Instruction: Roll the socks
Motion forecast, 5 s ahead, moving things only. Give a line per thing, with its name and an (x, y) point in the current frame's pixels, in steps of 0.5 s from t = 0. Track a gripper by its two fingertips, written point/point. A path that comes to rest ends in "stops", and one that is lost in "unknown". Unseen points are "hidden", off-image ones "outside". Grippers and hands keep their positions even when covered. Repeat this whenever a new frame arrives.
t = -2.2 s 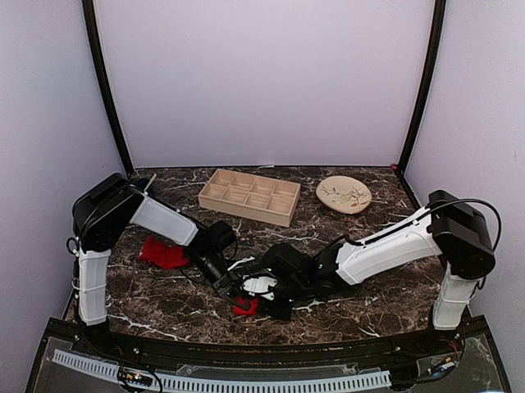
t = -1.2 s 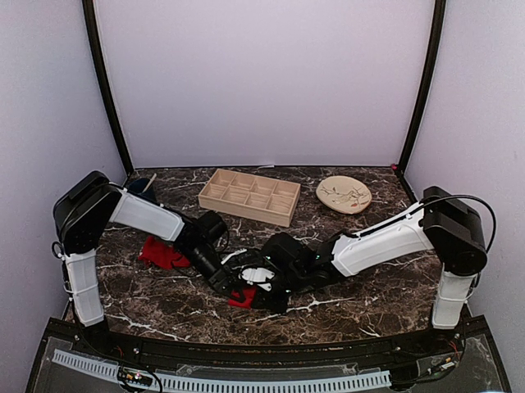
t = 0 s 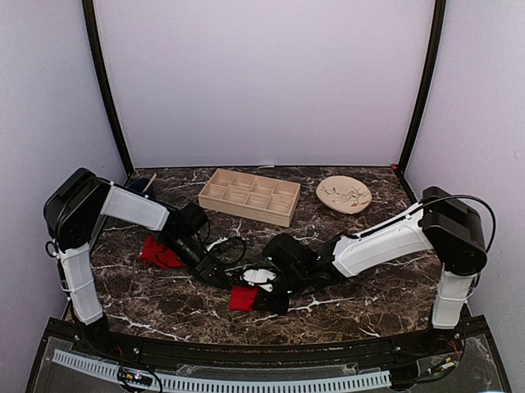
folded red sock: (245, 298) (243, 298) (242, 297) (242, 296) (242, 297) (243, 298) (244, 298) (247, 298) (252, 299) (257, 298) (259, 298)
robot's left gripper: (223, 286)/(227, 286) (212, 284)/(218, 285) (213, 271)/(219, 276) (220, 284)/(226, 292) (228, 295)/(233, 304) (237, 299)/(241, 310) (238, 298)/(243, 311) (245, 295)/(250, 308) (247, 295)/(253, 308) (248, 297)/(254, 310) (251, 299)/(256, 311)
robot's right gripper: (253, 308)/(254, 306) (250, 309)/(250, 306) (250, 306)/(251, 304) (249, 306)/(249, 304) (248, 306)/(248, 305) (248, 309)/(249, 307) (249, 308)/(250, 307) (251, 308)/(252, 307) (253, 307)/(254, 306) (262, 307)/(263, 305) (265, 308)/(265, 307)

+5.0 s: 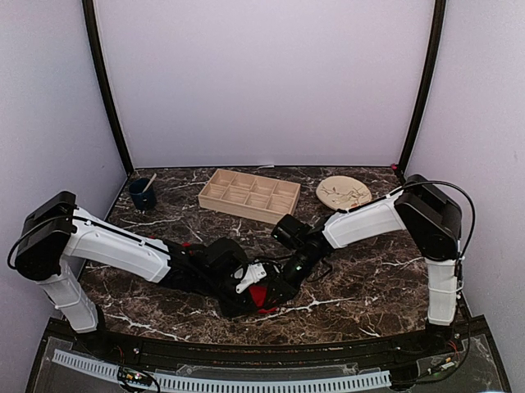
folded red sock: (259, 298) (262, 298) (264, 298) (263, 298) (261, 299) (258, 302) (255, 304) (253, 304) (252, 308) (248, 315) (247, 316)
robot's left gripper: (251, 299)/(256, 311) (254, 302)/(259, 312) (257, 305)/(260, 310) (257, 307)/(259, 309) (257, 307)/(258, 309) (254, 309)/(255, 310) (249, 308)/(250, 309) (251, 308)/(252, 309) (249, 313)/(250, 314) (244, 319)/(244, 319) (243, 319)/(244, 319)
robot's right gripper: (265, 308)/(265, 306) (267, 308)/(268, 307) (268, 307)/(269, 306) (267, 307)/(269, 304) (268, 306)/(271, 303) (272, 297)/(276, 293) (280, 292)/(285, 287) (278, 291)/(284, 283) (273, 304)/(278, 292) (265, 318)/(270, 300) (259, 327)/(263, 307)

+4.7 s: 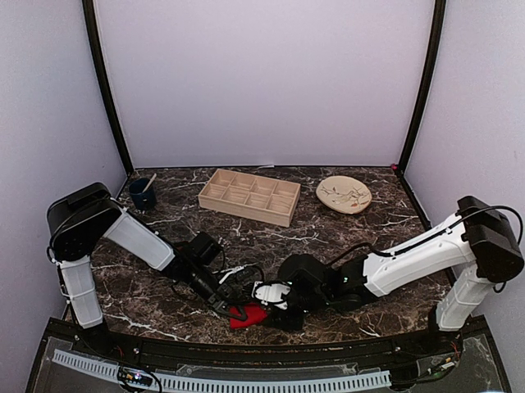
folded red sock: (248, 315) (247, 316) (246, 316) (244, 315) (243, 315) (242, 313) (244, 311) (246, 310) (245, 309) (245, 306) (245, 302)
robot's left gripper: (244, 319)/(244, 319) (243, 319)/(244, 319) (243, 319)/(243, 319) (242, 320)/(242, 320) (233, 299)/(238, 299) (220, 288)/(222, 288) (222, 316)/(223, 316) (232, 311)/(232, 311) (238, 307)/(238, 307) (213, 289)/(215, 289) (211, 281)/(213, 282)
robot's right gripper: (261, 325)/(265, 305) (256, 329)/(259, 311) (256, 329)/(257, 316) (252, 324)/(253, 319) (252, 323)/(252, 320) (254, 318)/(255, 315) (256, 315)/(257, 312) (257, 314)/(258, 312) (257, 314)/(258, 311) (256, 311)/(257, 308) (256, 306)/(257, 305)

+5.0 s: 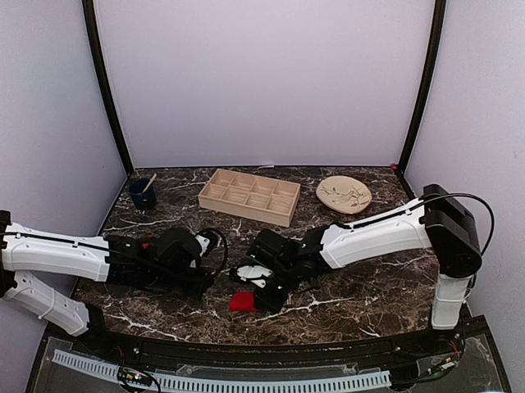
robot's left gripper: (211, 281)/(213, 282) (229, 295)/(233, 300) (242, 307)/(248, 319) (243, 306)/(249, 318) (244, 308)/(249, 320) (244, 313)/(248, 325) (245, 311)/(248, 323) (246, 308)/(249, 320) (247, 305)/(251, 320) (248, 307)/(252, 321) (251, 307)/(255, 321)
robot's right gripper: (256, 306)/(257, 305) (255, 308)/(256, 306) (256, 308)/(257, 307) (256, 311)/(257, 310) (256, 312)/(257, 311) (258, 312)/(258, 311) (259, 312)/(259, 312) stops

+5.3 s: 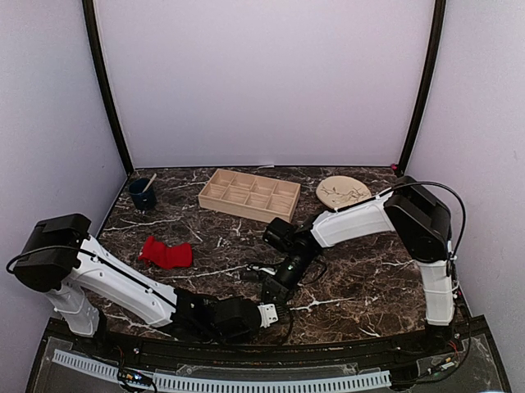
folded red sock: hidden (264, 311) (266, 311) (268, 309) (271, 308) (268, 304) (254, 297) (250, 257) (249, 206) (254, 197) (259, 191)
robot's left gripper: (255, 308)/(258, 322) (258, 310)/(262, 320) (262, 311)/(265, 319) (265, 313)/(267, 319) (267, 313)/(269, 318) (267, 311)/(269, 315) (257, 299)/(260, 302) (247, 266)/(249, 269) (249, 201)/(252, 203) (252, 184)/(255, 185) (259, 190)/(262, 192)
robot's right gripper: (261, 315)/(263, 314) (263, 314)/(266, 313) (266, 309)/(272, 309) (272, 298)/(279, 298) (280, 290)/(289, 289) (287, 284)/(297, 283) (290, 280)/(301, 278) (293, 275)/(303, 274) (293, 230)/(305, 230) (288, 203)/(299, 204) (286, 202)/(298, 204)

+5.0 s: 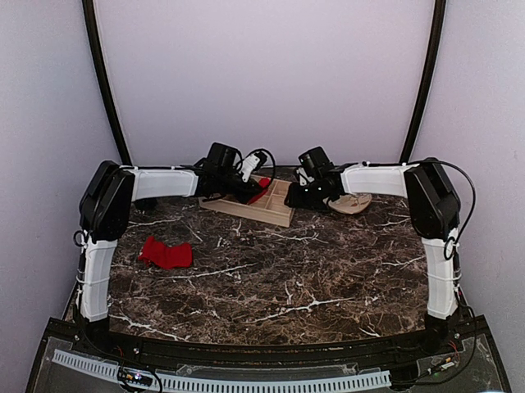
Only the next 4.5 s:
folded red sock: (258, 191) (262, 194) (264, 196) (262, 197) (262, 198) hidden hidden (261, 202) stops
robot's left gripper: (259, 188)/(262, 190) (262, 192)/(264, 195) (262, 195)/(264, 198) (261, 199)/(263, 202) (261, 201)/(263, 204) (261, 202)/(264, 205) (258, 200)/(267, 209) (257, 200)/(267, 210) (258, 190)/(268, 199) (261, 191)/(263, 192)

